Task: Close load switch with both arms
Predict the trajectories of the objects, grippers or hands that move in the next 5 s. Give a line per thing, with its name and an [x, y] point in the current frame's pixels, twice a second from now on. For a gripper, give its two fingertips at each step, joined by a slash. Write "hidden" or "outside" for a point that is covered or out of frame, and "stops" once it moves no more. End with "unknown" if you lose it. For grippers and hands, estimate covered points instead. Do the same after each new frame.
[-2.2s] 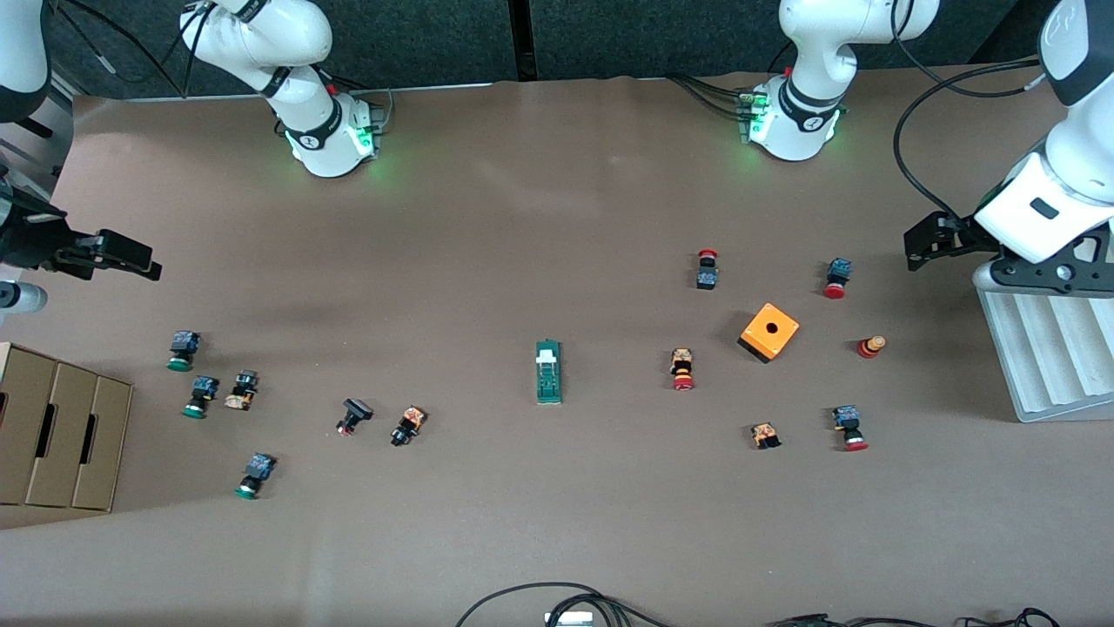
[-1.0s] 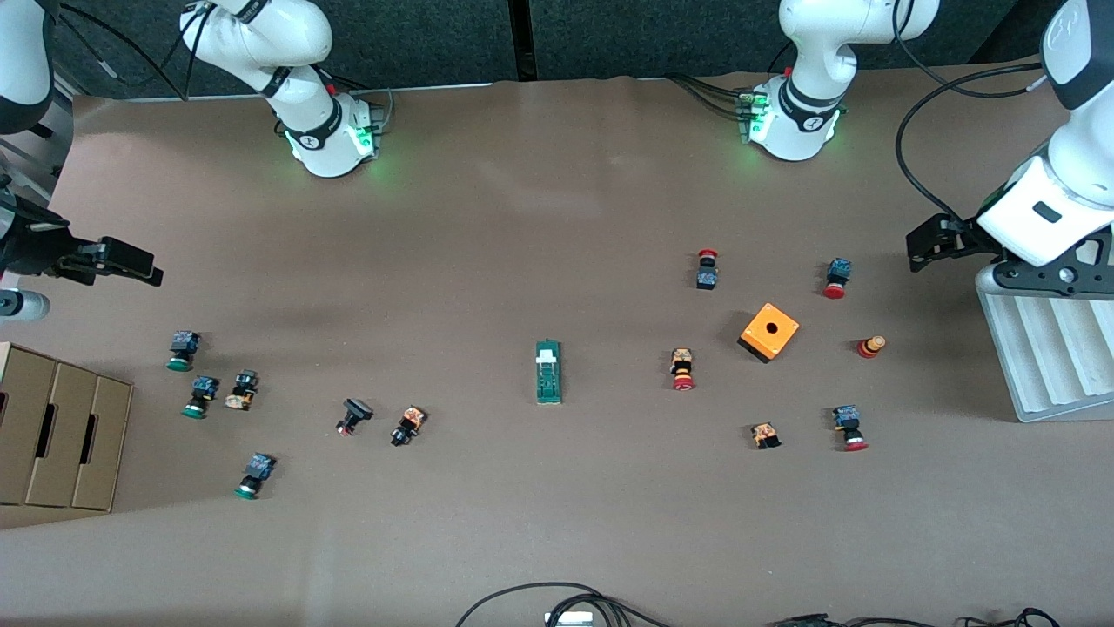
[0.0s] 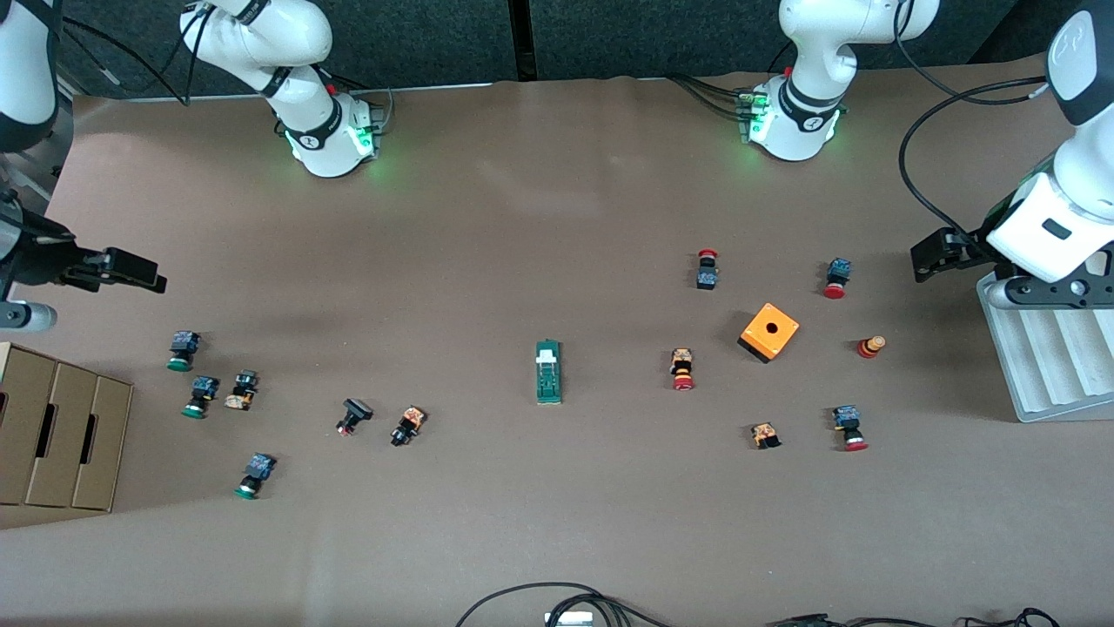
robot's left gripper: [920, 277]/[994, 275] [890, 278]/[962, 273] [783, 285]/[852, 281] [644, 314]/[704, 303] [554, 333]/[608, 321] [529, 348]/[579, 339] [524, 365]/[570, 357] [524, 366]/[569, 362] [527, 366]/[569, 364] stops
robot's right gripper: [101, 286]/[162, 288] [113, 308]/[173, 306] [113, 323]/[172, 323] [111, 327]/[168, 328] [109, 328]/[167, 329] [109, 329]/[167, 329] [108, 329]/[165, 329] [106, 328]/[164, 328] [104, 326]/[162, 320] [123, 335]/[176, 315] [145, 355]/[192, 318]

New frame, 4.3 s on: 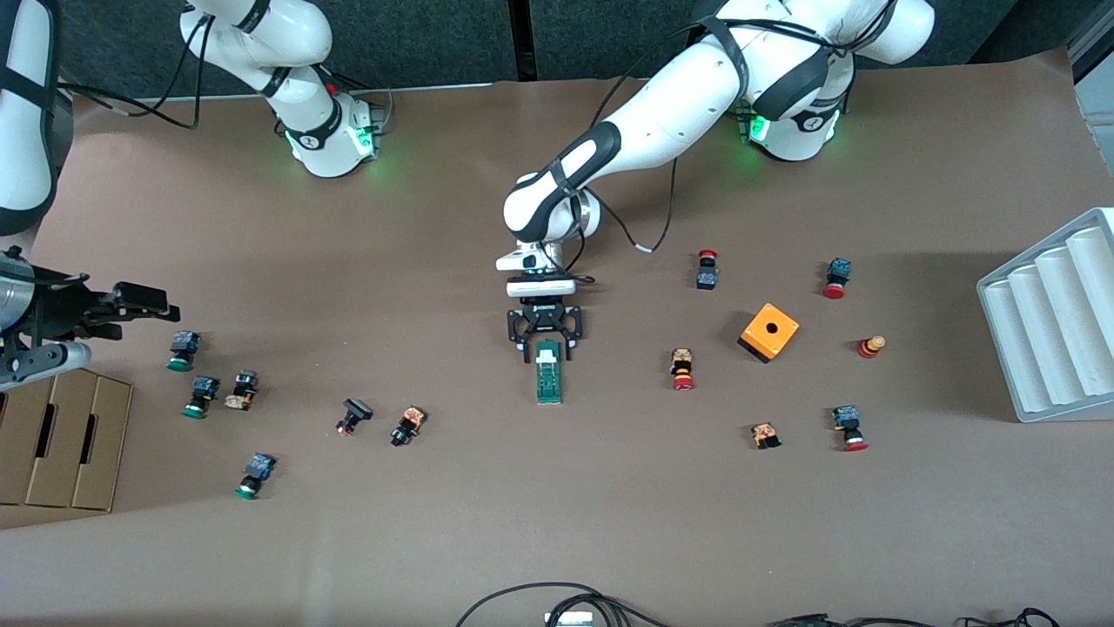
robot's right gripper: [123, 333]/[177, 317] [134, 347]/[183, 315] [185, 375]/[225, 326] [201, 399]/[234, 344] [234, 405]/[264, 349] [288, 410]/[312, 352] [369, 408]/[383, 352] [433, 407]/[442, 354] [477, 398]/[481, 347] [502, 387]/[506, 338] [520, 388]/[524, 341]

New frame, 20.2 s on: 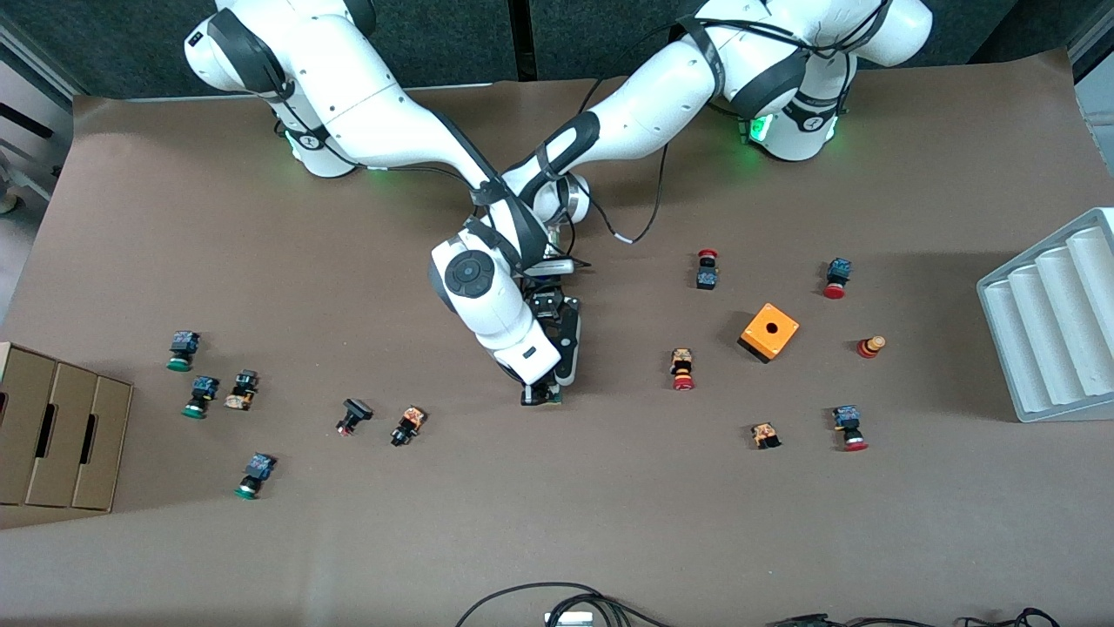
robot's left gripper: [537, 358]/[560, 356] [537, 358]/[560, 356] [537, 358]/[560, 356] [537, 358]/[560, 356] [537, 358]/[560, 356] [537, 358]/[560, 356] [536, 358]/[561, 356] [526, 353]/[569, 349] [529, 351]/[571, 343] [534, 340]/[574, 331] [528, 330]/[564, 326]
robot's right gripper: [549, 398]/[551, 385] [550, 403]/[552, 390] [551, 407]/[553, 394] [551, 407]/[553, 394] [551, 410]/[553, 396] [551, 423]/[559, 380] [542, 409]/[558, 362] [502, 397]/[535, 349] [440, 386]/[489, 347] [330, 399]/[385, 369] [275, 407]/[330, 384]

